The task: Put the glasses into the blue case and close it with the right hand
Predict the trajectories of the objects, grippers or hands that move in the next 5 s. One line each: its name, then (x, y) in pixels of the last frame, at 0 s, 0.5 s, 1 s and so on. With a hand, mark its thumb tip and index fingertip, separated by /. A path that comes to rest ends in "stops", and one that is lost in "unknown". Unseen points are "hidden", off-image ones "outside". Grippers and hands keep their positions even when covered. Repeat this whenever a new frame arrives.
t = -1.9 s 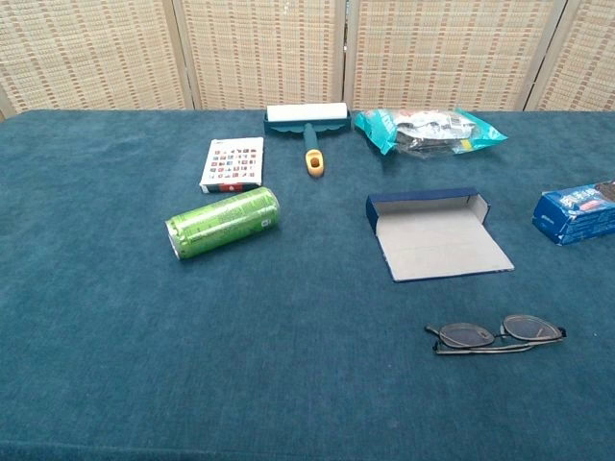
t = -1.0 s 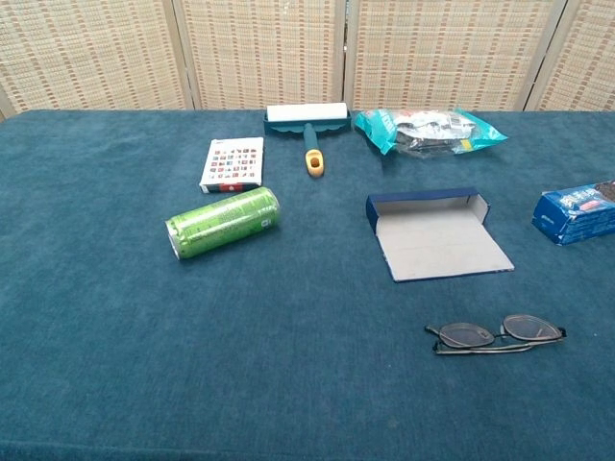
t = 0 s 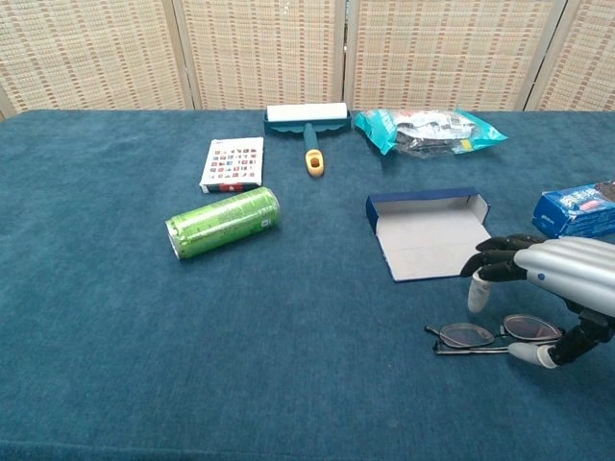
thin-framed glasses: (496, 335) (495, 337) (495, 335) (498, 283) (482, 229) (458, 211) (454, 227) (457, 241) (450, 237) (439, 228) (432, 221)
right robot hand: (510, 349)/(475, 309) (494, 348)/(472, 324) (496, 335)/(487, 328) (500, 279)/(492, 276) (487, 226)/(481, 224) (459, 210)/(445, 191) (454, 225)/(423, 147) (461, 245)/(427, 156) (450, 238)/(416, 151) (434, 228)/(404, 147) (430, 225)/(397, 146)

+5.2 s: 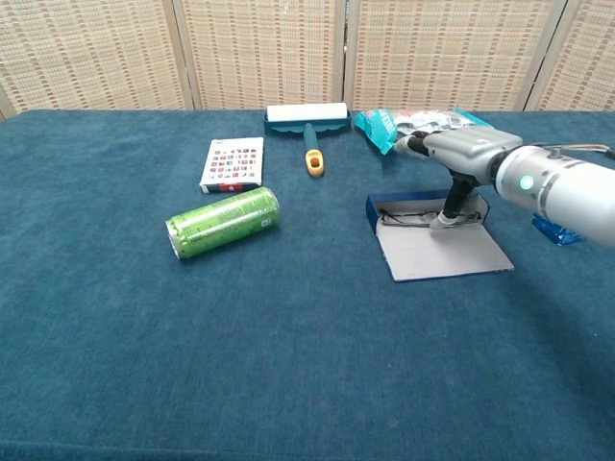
thin-framed glasses: (430, 219) (429, 216) (423, 213) (423, 213) (423, 213) (423, 213) (417, 210) (412, 206) (405, 202) (405, 202) (409, 206)
dark blue glasses case: (436, 234) (436, 234) (435, 233) (435, 233) (435, 233) (435, 233) (429, 229) (422, 220) (411, 206) (411, 207) (416, 211)
right robot hand: (431, 226)/(396, 147) (452, 216)/(418, 139) (438, 218)/(404, 142) (471, 237)/(428, 144) (488, 270)/(442, 176) (484, 275)/(438, 181) (477, 269)/(433, 178) (469, 251)/(427, 169) (456, 220)/(424, 164) (448, 229)/(436, 212) (448, 229)/(447, 221)

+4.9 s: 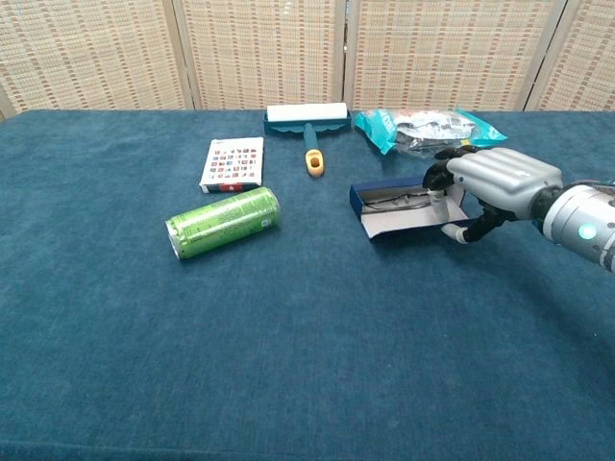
thin-framed glasses: (406, 202) (423, 222) (457, 248) (438, 235) hidden hidden hidden hidden hidden hidden hidden
dark blue glasses case: (412, 207) (430, 223) (467, 247) (445, 231) (433, 217) (430, 216) (430, 216) (430, 216) (427, 215) stops
right robot hand: (444, 228)/(443, 219) (462, 234)/(462, 227) (509, 249)/(510, 239) (474, 225)/(475, 214) (455, 200)/(450, 180) (444, 194)/(413, 136) (448, 202)/(413, 135) (466, 235)/(422, 162) (446, 229)/(428, 193) (449, 234)/(407, 160) (543, 183)/(512, 96)

